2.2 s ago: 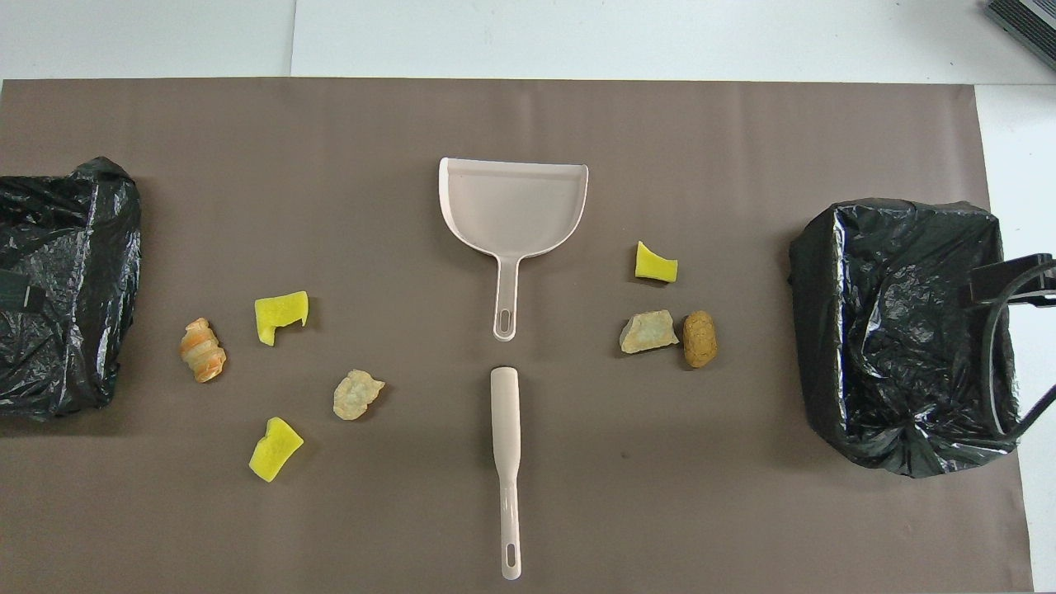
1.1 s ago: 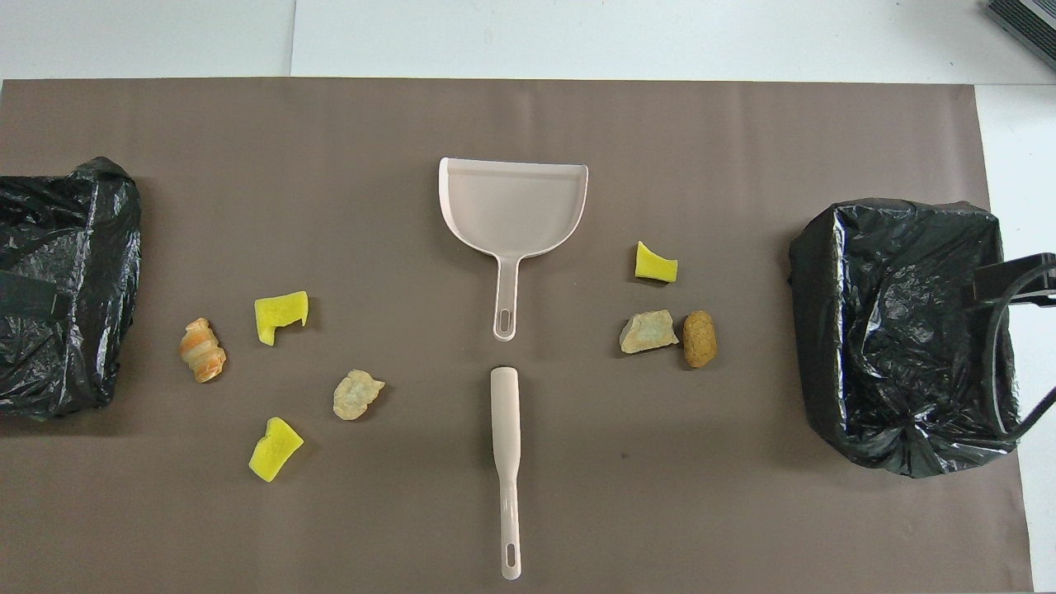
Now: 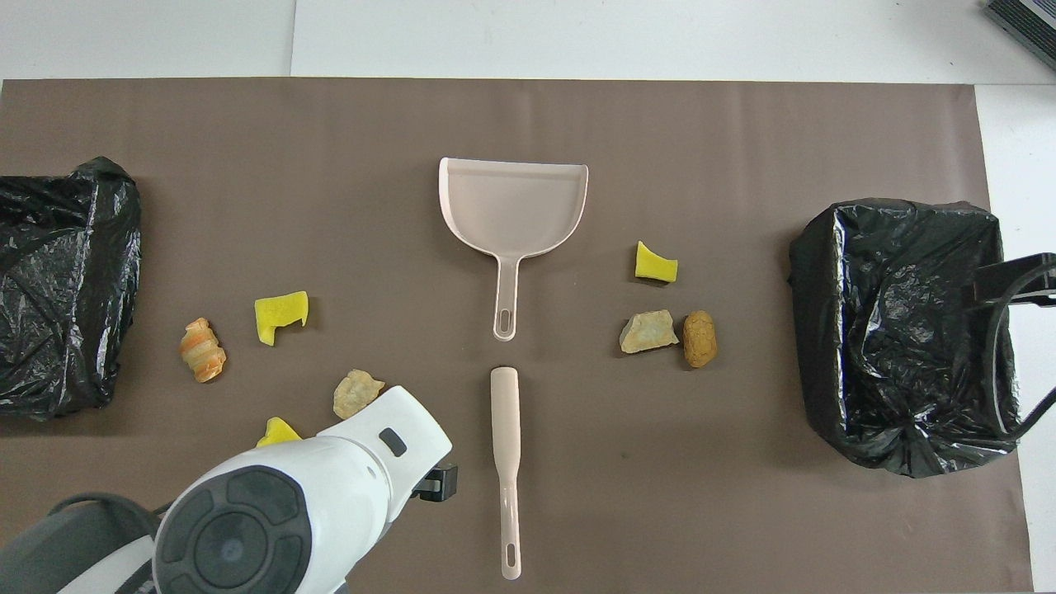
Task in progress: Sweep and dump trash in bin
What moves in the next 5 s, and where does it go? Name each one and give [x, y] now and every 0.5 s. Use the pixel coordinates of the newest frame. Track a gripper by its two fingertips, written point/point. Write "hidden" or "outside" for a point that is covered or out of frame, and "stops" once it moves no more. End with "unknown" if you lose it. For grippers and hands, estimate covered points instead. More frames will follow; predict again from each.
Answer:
beige hand brush: [507, 469] [507, 469] [507, 469] [506, 469] [507, 470] [474, 470] [408, 470] [343, 490] [291, 481] [270, 440] [245, 370]
yellow sponge piece: [274, 449] [274, 449] [274, 449] [274, 449] [274, 449] hidden hidden [274, 449] [273, 448] [264, 428] [248, 378]
pale rounded food chunk: [356, 394] [356, 394] [356, 394] [356, 394] [356, 394] [356, 394] [356, 394] [356, 394] [357, 394] [355, 385] [351, 372]
robot's left gripper: [431, 469]/[349, 465] [507, 501]/[436, 495] [534, 519]/[470, 512] [532, 520]/[479, 514] [515, 523]/[496, 521] [503, 527]/[484, 524] [388, 526]/[370, 518] [318, 543]/[302, 533] [240, 542]/[228, 530] [228, 495]/[218, 481] [200, 409]/[190, 395]
robot's right gripper: outside/[969, 296] outside/[971, 296] [1051, 302]/[957, 299] [927, 268]/[840, 262] [789, 241]/[715, 232] [650, 246]/[584, 227] [565, 260]/[505, 242] [544, 278]/[483, 272] [542, 296]/[491, 297] [521, 302]/[501, 303] [536, 283]/[516, 290]

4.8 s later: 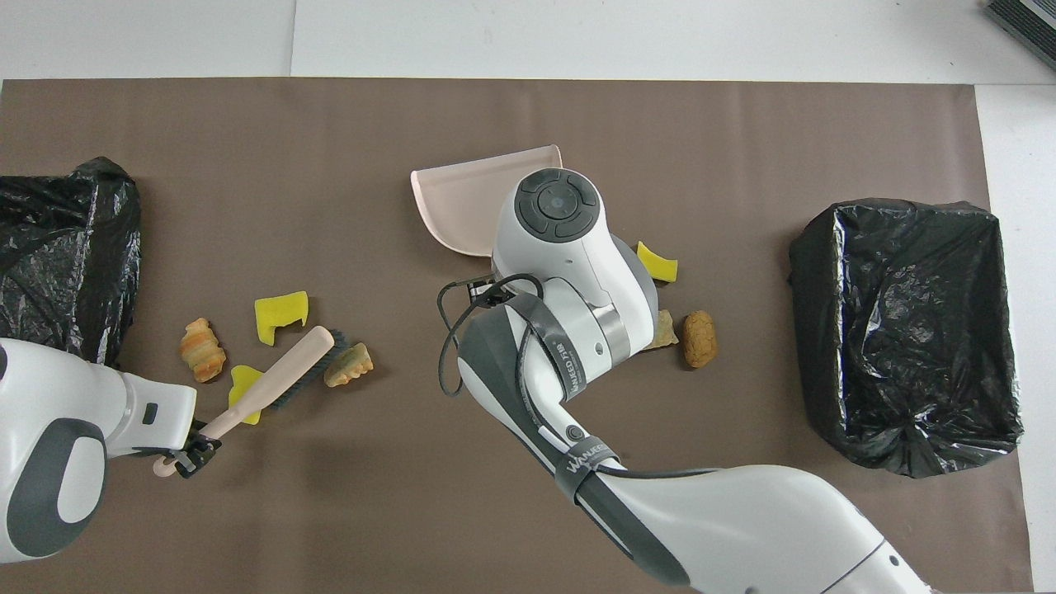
beige dustpan: [493, 214] [496, 231] [499, 319] [504, 376] [508, 386] stops
beige hand brush: [256, 398] [223, 329] [182, 333] [140, 350] [189, 365] [269, 368] [367, 376] [440, 389] [442, 406] [386, 434] [363, 461]
orange and beige pastry piece: [201, 350] [201, 350] [201, 350] [201, 350] [225, 353] [299, 358] [388, 363] hidden hidden [459, 374] [462, 376]
notched yellow sponge piece: [280, 315] [280, 315] [280, 315] [280, 315] [287, 311] [319, 302] [393, 295] [460, 299] [465, 310] [459, 314] [459, 317]
yellow sponge piece: [246, 393] [252, 355] [252, 355] [252, 355] [271, 355] [337, 350] [423, 352] [483, 362] [498, 369] stops
pale rounded food chunk: [346, 365] [358, 383] [359, 384] [357, 381] [356, 381] [356, 381] hidden hidden hidden [419, 418] [419, 419]
robot's left gripper: [212, 444]/[202, 430] [186, 378]/[174, 365] [160, 390]/[141, 385] [139, 404]/[117, 406] [193, 418]/[173, 420] [272, 419]/[252, 419] [384, 414]/[366, 418] [465, 441]/[447, 444] [464, 458]/[444, 461] [396, 485]/[375, 487] [382, 512]/[362, 517]
robot's right gripper: [524, 296]/[504, 300] [575, 295]/[557, 309] [603, 343]/[596, 363] [608, 374]/[606, 396] [608, 388]/[605, 410] stops

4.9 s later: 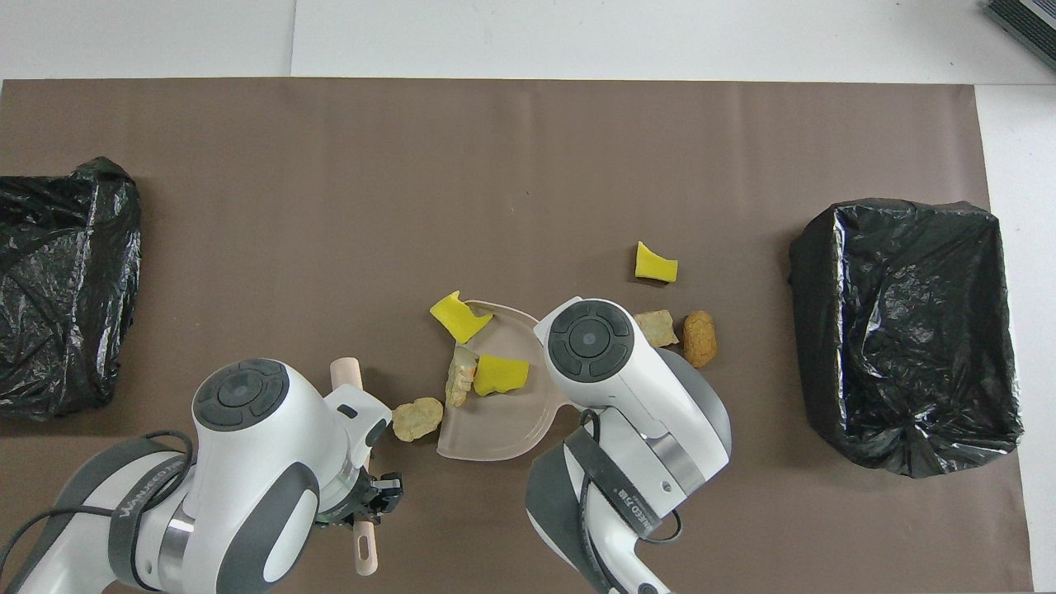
beige dustpan: [510, 386] [510, 386] [510, 386] [510, 386] [509, 384] [508, 381] [508, 381] [508, 381] [508, 381] [511, 374] [554, 327]
beige hand brush: [355, 462] [395, 457] [442, 454] [448, 427] [399, 365] [405, 349] [431, 371] [437, 379] [402, 412] [365, 462] [406, 509]
orange and beige pastry piece: [462, 376] [462, 376] [475, 359] [483, 348] [484, 346] [487, 347] [507, 387] [516, 403] [516, 403] [520, 396] [565, 353]
notched yellow sponge piece: [459, 317] [459, 317] [458, 310] [457, 305] [458, 303] [466, 305] [491, 336] [489, 343] [484, 341] [486, 332] [530, 283]
yellow sponge piece: [500, 375] [500, 374] [517, 362] [528, 353] [528, 352] [528, 352] [532, 360] [526, 356] [526, 356] [531, 350] [580, 306]
pale rounded food chunk: [417, 419] [426, 417] [462, 403] [483, 395] [480, 396] [479, 394] [480, 409] [482, 412] [482, 412] [485, 406] [524, 360]
robot's left gripper: [374, 513]/[354, 518] [423, 504]/[404, 511] [502, 512]/[484, 518] [460, 472]/[442, 476] [394, 414]/[376, 412] [388, 404]/[373, 397] [414, 458]/[399, 447] [430, 432]/[413, 424] [427, 473]/[408, 465] [357, 524]/[336, 522] [418, 584]/[397, 585]
robot's right gripper: [612, 386]/[609, 407] [612, 387]/[609, 408] [612, 387]/[609, 408] [612, 387]/[610, 408] [612, 390]/[607, 411] [611, 391]/[607, 412] [611, 392]/[607, 413] [611, 392]/[607, 413] [611, 392]/[607, 413] [612, 390]/[608, 411] [653, 356]/[646, 378]

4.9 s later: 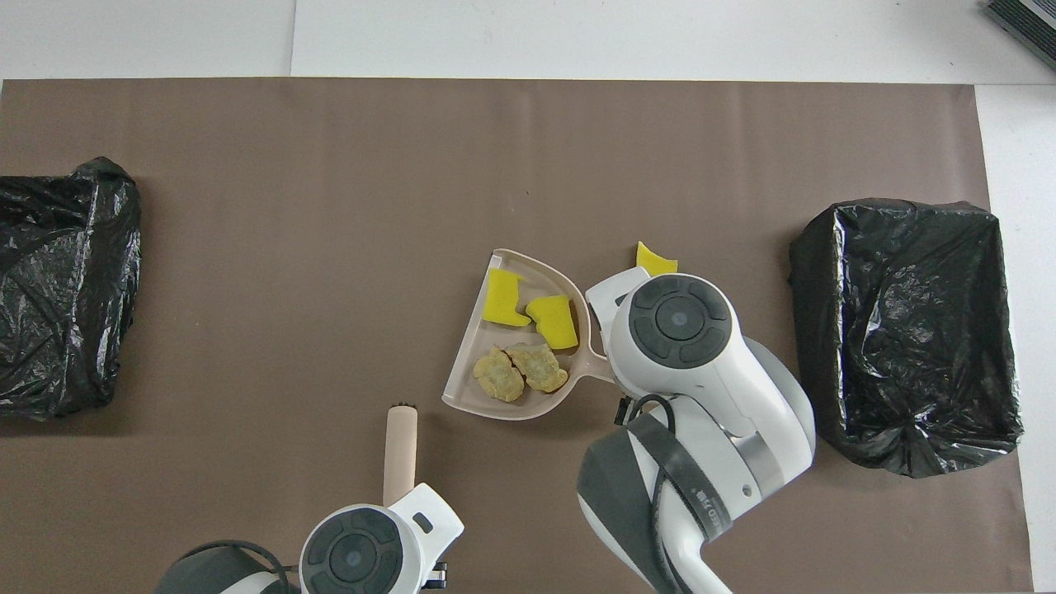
beige dustpan: [526, 342] [667, 268] [872, 290] [1012, 310] [1024, 325] [1029, 334] [1038, 334] [1020, 315] [883, 266] [677, 236] [527, 233]
beige hand brush: [396, 505] [444, 526] [449, 521] stops
orange and beige pastry piece: [538, 366] [676, 299] [890, 323] [1034, 340] [1018, 346] [971, 357] [955, 365] [960, 363] hidden [960, 363] [960, 363]
notched yellow sponge piece: [503, 299] [641, 220] [844, 254] [981, 286] [962, 315] [917, 328] [910, 319] stops
yellow sponge piece: [553, 320] [694, 251] [898, 269] [1033, 283] [1009, 295] [951, 297] [929, 283] stops
pale rounded food chunk: [498, 375] [630, 304] [846, 333] [997, 359] [1005, 381] [974, 392] [945, 391] [944, 391] hidden [944, 391] [944, 391]
robot's left gripper: [403, 576]/[382, 576] outside outside outside [469, 580]/[419, 583] [404, 473]/[334, 474] [356, 419]/[279, 416] [178, 339]/[85, 337] [123, 283]/[21, 281] [87, 285]/outside [83, 294]/outside
robot's right gripper: [639, 367]/[632, 388] [787, 309]/[779, 331] [1053, 311]/[1047, 334] outside outside outside outside outside outside [780, 312]/[760, 330] [552, 318]/[530, 322]

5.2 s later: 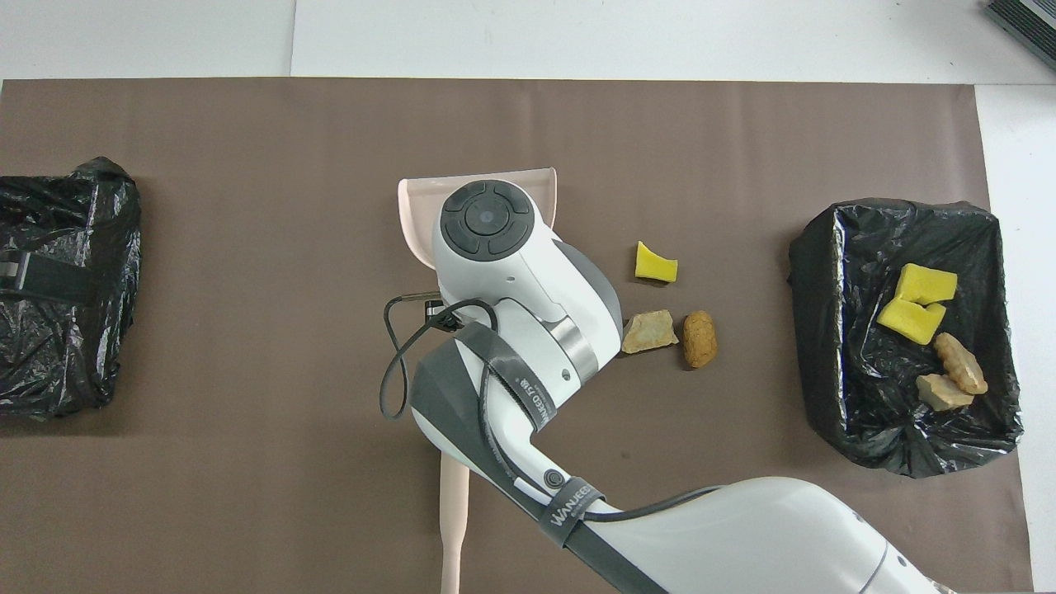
beige dustpan: [480, 234] [459, 243] [450, 246] [450, 246] [450, 246] [450, 246] [450, 246] [450, 246] [450, 240] [442, 234] [439, 242]
robot's left gripper: [84, 294]/outside [86, 295]/outside [88, 300]/outside [91, 304]/outside [144, 299]/[43, 287] [330, 269]/[250, 262] [431, 281]/[363, 281] [473, 316]/[414, 311] [457, 308]/[426, 304] [429, 302]/[410, 297] [378, 306]/[362, 291]
robot's right gripper: [497, 325]/[475, 326] [466, 329]/[445, 329] [456, 329]/[435, 328] [461, 323]/[428, 321] [496, 360]/[426, 363] [495, 519]/[420, 528] outside outside [478, 592]/[420, 592] [462, 590]/[436, 590] [460, 579]/[443, 579]

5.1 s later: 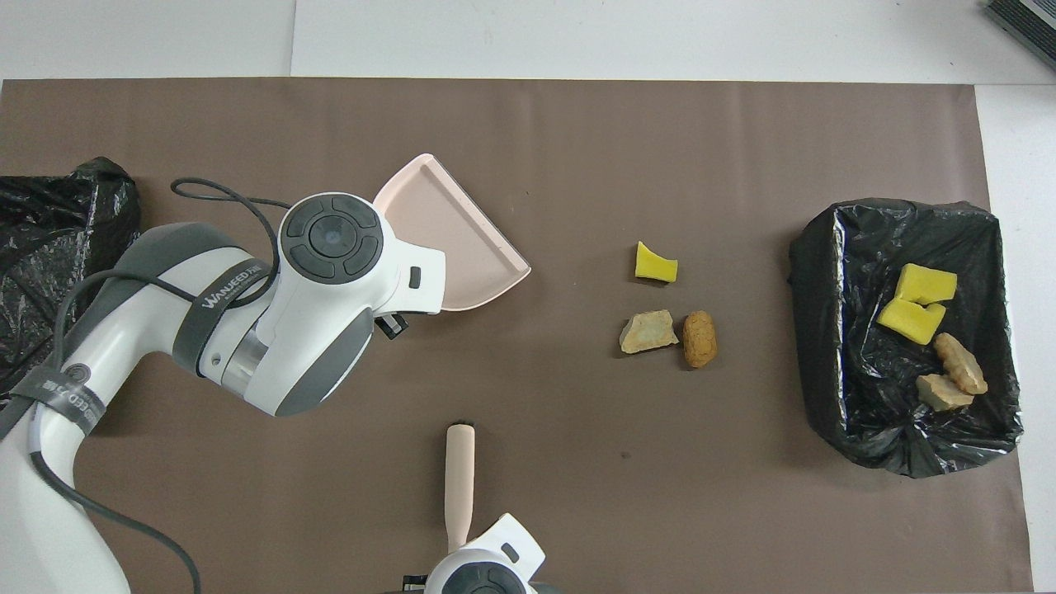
beige dustpan: [439, 244] [466, 278] [495, 297] [503, 307] [505, 310] [505, 313] [488, 329] stops
beige hand brush: [459, 511] [532, 514] [665, 451] [743, 386] [730, 379] [709, 373] [614, 369] [635, 357] [650, 361] [606, 384] [602, 386]
small yellow sponge wedge: [655, 264] [655, 264] [655, 264] [655, 264] [655, 264] [652, 263] [618, 251] [612, 249] [608, 256] [604, 268] [604, 271]
pale angular food chunk: [648, 332] [648, 332] [648, 332] [648, 332] [647, 332] [636, 331] [547, 320] [533, 318] stops
brown oval nugget: [700, 338] [700, 338] [700, 338] [699, 338] [693, 338] [679, 338] [583, 340] [568, 340] [563, 347] [555, 357] [554, 360]
robot's left gripper: [375, 305]/[360, 288] [384, 300]/[380, 279] [415, 315]/[413, 295] [422, 322]/[421, 302] [420, 328]/[418, 309] [412, 338]/[410, 318] [400, 348]/[398, 327] stops
robot's right gripper: [463, 582]/[445, 582] outside [685, 497]/[665, 501] [763, 430]/[744, 432] [753, 420]/[735, 422] [655, 414]/[638, 414] [602, 422]/[587, 421] [625, 424]/[610, 424] [686, 400]/[670, 406] [586, 443]/[570, 447] [609, 423]/[593, 426]

